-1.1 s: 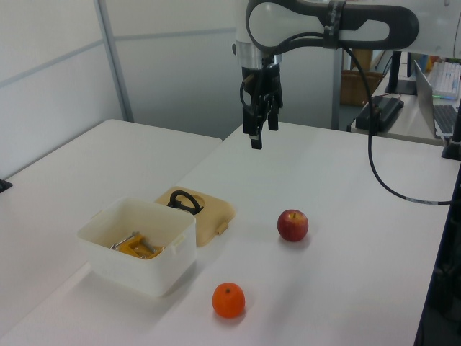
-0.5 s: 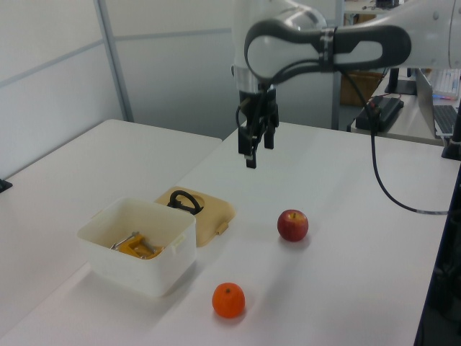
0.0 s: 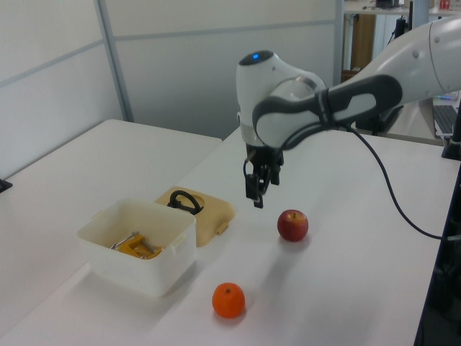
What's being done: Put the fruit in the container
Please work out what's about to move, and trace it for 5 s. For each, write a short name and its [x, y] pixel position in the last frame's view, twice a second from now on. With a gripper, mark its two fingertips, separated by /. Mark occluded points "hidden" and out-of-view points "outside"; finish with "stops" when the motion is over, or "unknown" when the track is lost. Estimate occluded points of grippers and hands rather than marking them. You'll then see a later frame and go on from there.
red apple: [292, 226] [292, 226] [296, 224] [285, 213] [231, 189] [188, 216] [170, 242] stops
orange: [228, 300] [228, 300] [228, 300] [228, 300] [228, 300] [228, 300] [228, 300] [228, 300] [228, 300] [227, 299] [216, 285]
gripper: [275, 186]/[260, 208] [294, 195]/[280, 217] [303, 212]/[290, 237] [293, 204]/[277, 224] [241, 171]/[216, 184] [192, 209]/[161, 219] [189, 210]/[155, 223] [228, 231]/[206, 258] [237, 275]/[218, 307] [239, 290]/[221, 323] [227, 283]/[210, 308]

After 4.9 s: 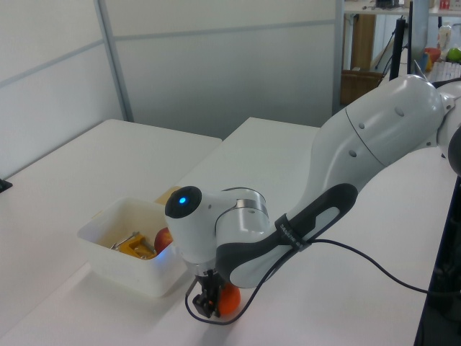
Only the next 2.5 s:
orange: [224, 298] [189, 239] [179, 226] [151, 223] [140, 236] [140, 236]
gripper: [233, 288]/[217, 314] [200, 234]/[177, 253] [194, 201]/[168, 213] [187, 215]/[153, 228] [227, 186]/[204, 208] [268, 151]/[249, 172]

